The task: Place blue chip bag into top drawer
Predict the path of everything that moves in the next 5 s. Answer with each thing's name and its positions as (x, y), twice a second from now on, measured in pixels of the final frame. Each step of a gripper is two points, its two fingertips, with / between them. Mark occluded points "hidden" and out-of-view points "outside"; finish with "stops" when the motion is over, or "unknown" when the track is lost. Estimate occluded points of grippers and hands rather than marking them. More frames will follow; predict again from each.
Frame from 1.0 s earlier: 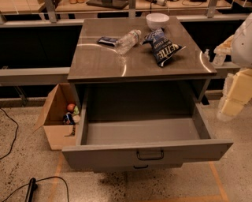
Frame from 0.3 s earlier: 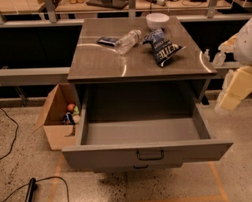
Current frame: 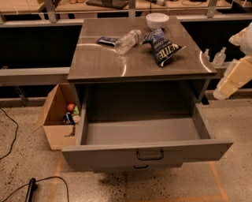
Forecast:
blue chip bag: (161, 46) (161, 46) (161, 46) (161, 46) (161, 46) (161, 46) (161, 46) (162, 46) (165, 44) (174, 35) (168, 39)
robot gripper: (217, 96)/(220, 86) (212, 73)/(215, 65) (200, 59)/(205, 53) (186, 53)/(190, 46) (173, 50)/(177, 43) (162, 49)/(166, 42) (152, 49)/(156, 41) (150, 49)/(154, 41) (156, 45)/(157, 42) (169, 37)/(170, 34) (164, 41)/(165, 37)

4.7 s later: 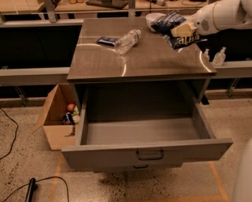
blue chip bag: (177, 30) (163, 43) (159, 53) (160, 62) (161, 71) (158, 87) (155, 103) (153, 115) (151, 119) (150, 122) (148, 124)
robot gripper: (172, 33)/(173, 30) (159, 45)/(161, 41) (156, 55)/(157, 50) (156, 63)/(158, 59) (157, 72)/(158, 67) (154, 88)/(156, 83) (152, 104)/(153, 99) (149, 116)/(151, 112) (148, 120)/(149, 115) (145, 122)/(146, 117) (141, 123)/(141, 116)

